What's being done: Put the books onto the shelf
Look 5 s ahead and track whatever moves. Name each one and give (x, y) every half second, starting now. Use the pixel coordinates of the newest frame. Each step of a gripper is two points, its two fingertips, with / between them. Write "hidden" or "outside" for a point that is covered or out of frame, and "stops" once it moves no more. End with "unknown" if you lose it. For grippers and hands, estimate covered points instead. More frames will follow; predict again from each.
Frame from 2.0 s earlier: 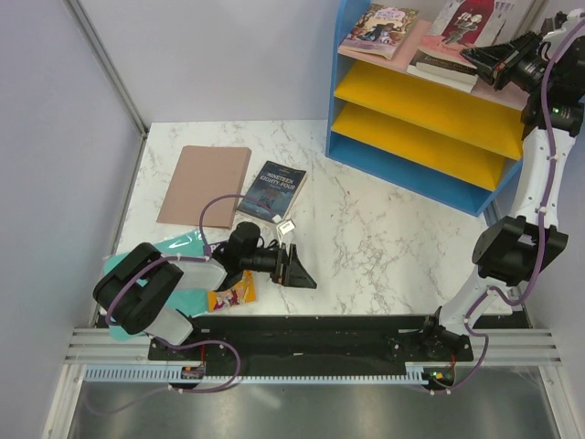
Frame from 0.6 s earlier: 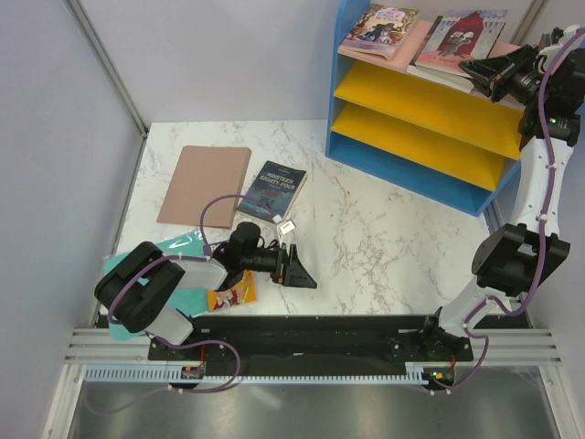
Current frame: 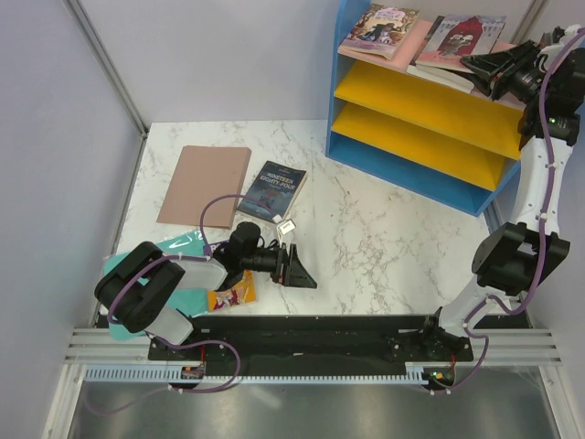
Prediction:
robot's left gripper: (307, 280)/(316, 284) (307, 280)/(317, 285) (308, 280)/(317, 284) (308, 280)/(317, 285) (308, 280)/(317, 285) (303, 241)/(320, 245) (240, 223)/(263, 213) (243, 198)/(267, 189) (241, 206)/(266, 198) (249, 205)/(272, 198) (248, 214)/(272, 208)
robot's right gripper: (463, 60)/(462, 66) (468, 45)/(464, 70) (471, 48)/(478, 73) (477, 62)/(492, 87) (478, 65)/(494, 90) (429, 132)/(449, 146) (333, 234)/(354, 240) (298, 215)/(314, 223) (277, 206)/(289, 215) (282, 204)/(282, 204) (295, 206)/(295, 206)

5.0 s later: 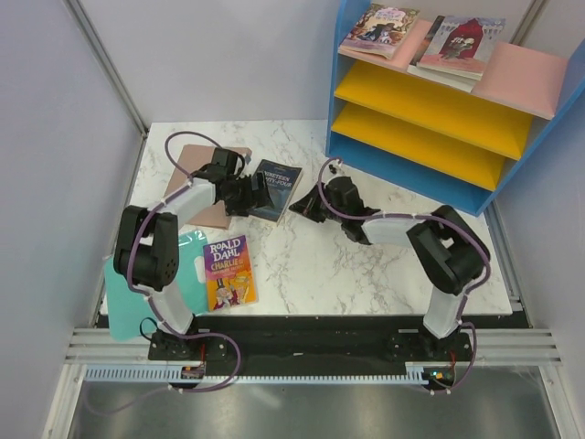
dark blue Nineteen Eighty-Four book: (270, 191) (270, 191) (270, 191) (268, 190) (268, 188) (270, 190) (277, 194) (286, 198) (300, 214) (311, 208) (319, 202)
robot's left gripper: (249, 214)/(272, 208) (252, 198)/(252, 198) (243, 176)/(243, 176) (245, 186)/(245, 186) (246, 186)/(246, 186) (250, 187)/(250, 187) (257, 192)/(257, 192) (245, 199)/(266, 198) (271, 215)/(287, 209) (289, 220)/(294, 211) (304, 219)/(304, 219)
robot's right gripper: (292, 208)/(292, 208) (298, 217)/(300, 218) (288, 213)/(299, 219) (279, 197)/(287, 203) (281, 198)/(286, 202) (283, 198)/(288, 201) (272, 185)/(272, 185) (276, 188)/(276, 188) (295, 205)/(295, 205) (307, 194)/(307, 194) (312, 192)/(312, 192)

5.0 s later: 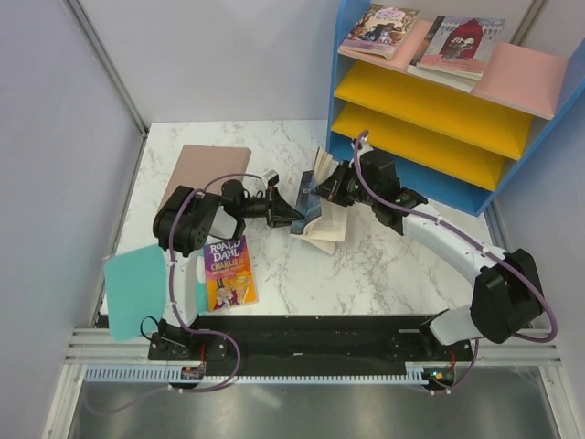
dark blue Nineteen Eighty-Four book: (319, 202) (323, 196) (326, 190) (332, 189) (336, 185) (338, 180) (338, 183) (337, 192) (346, 187) (355, 173) (363, 156)
robot's left gripper: (304, 219)/(304, 218) (303, 225)/(304, 224) (307, 204)/(306, 203) (312, 201)/(311, 199) (315, 195)/(314, 193) (315, 194)/(315, 192) (316, 192)/(315, 190) (313, 204)/(313, 201) (298, 216)/(297, 208) (291, 235)/(291, 229) (291, 248)/(291, 243)
robot's right gripper: (313, 192)/(313, 192) (328, 213)/(342, 219) (335, 217)/(352, 225) (331, 214)/(341, 221) (339, 217)/(347, 223) (337, 217)/(346, 224) (336, 216)/(344, 222) (340, 220)/(341, 221) (346, 221)/(348, 222) (353, 201)/(355, 202) (357, 191)/(360, 192)

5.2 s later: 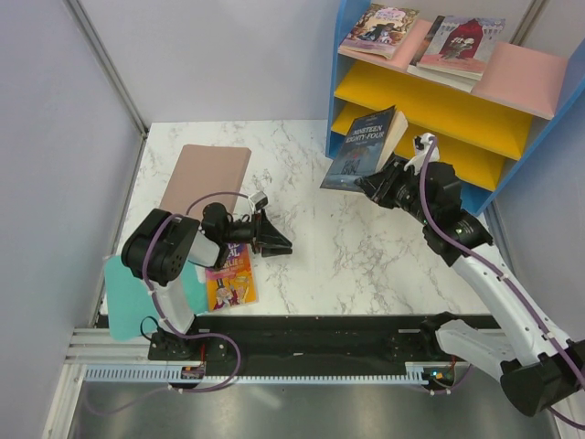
dark blue Nineteen Eighty-Four book: (366, 151) (374, 136) (373, 134) (377, 120) (375, 122) (380, 117) (393, 103) (392, 102) (393, 104) (395, 110) (395, 109)
robot's left gripper: (292, 250)/(292, 244) (292, 253)/(292, 248) (293, 255)/(293, 250) (294, 256)/(294, 252) (294, 257)/(295, 253) (294, 258)/(295, 254) (294, 259)/(294, 255) (295, 260)/(295, 256) (295, 263)/(296, 259) stops
robot's right gripper: (358, 181)/(361, 182) (365, 164)/(368, 165) (368, 157)/(371, 158) (371, 140)/(374, 142) (369, 155)/(370, 156) (375, 143)/(376, 144) (393, 123)/(394, 126) (394, 116)/(394, 124) (398, 119)/(401, 131) (401, 136)/(404, 141) (402, 138)/(402, 138)

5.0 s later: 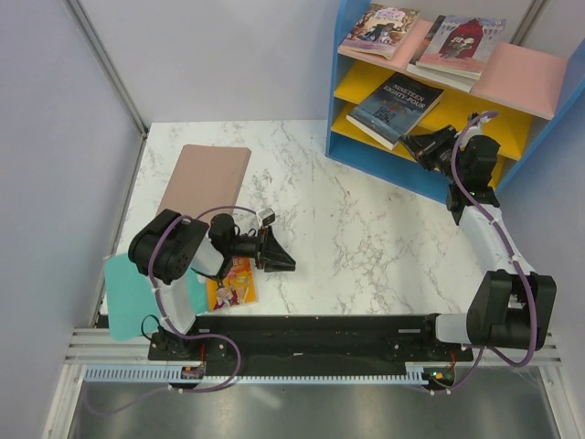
robot's left gripper: (295, 267)/(295, 263) (295, 269)/(295, 265) (296, 275)/(297, 271) (298, 279)/(298, 275) (298, 280)/(299, 276) (298, 280)/(299, 277) (298, 282)/(299, 278) (298, 283)/(299, 279) (298, 283)/(299, 280) (307, 238)/(308, 236) (255, 209)/(277, 204)
robot's right gripper: (402, 138)/(402, 138) (406, 136)/(407, 137) (395, 136)/(395, 136) (355, 149)/(355, 149) (361, 156)/(361, 156) (373, 150)/(373, 150) (382, 144)/(382, 144) (388, 140)/(388, 140) (391, 136)/(391, 136) (386, 140)/(386, 140) (318, 201)/(332, 200)

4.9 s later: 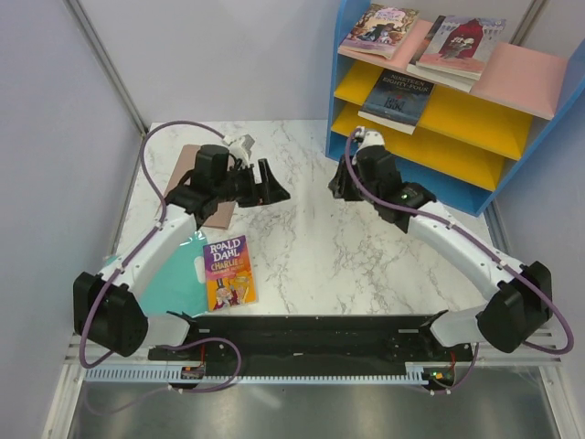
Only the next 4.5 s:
purple and orange Roald Dahl book: (229, 273) (229, 273) (228, 271) (226, 265) (230, 258) (237, 244) (243, 231) (246, 216) (249, 203) (251, 202)
robot's left gripper: (268, 198)/(288, 195) (216, 257)/(239, 243) (202, 274)/(223, 256) (206, 268)/(224, 251) (209, 264)/(228, 248) (223, 228)/(239, 219) (238, 212)/(240, 212) (244, 196)/(245, 195) (247, 181)/(248, 180) (247, 180)/(248, 179)
robot's right gripper: (331, 184)/(341, 185) (277, 248)/(293, 247) (242, 273)/(254, 274) (238, 270)/(244, 271) (245, 264)/(246, 265) (249, 245)/(250, 245) (258, 242)/(263, 242) (273, 235)/(281, 236) (261, 244)/(269, 246) (260, 240)/(260, 240)

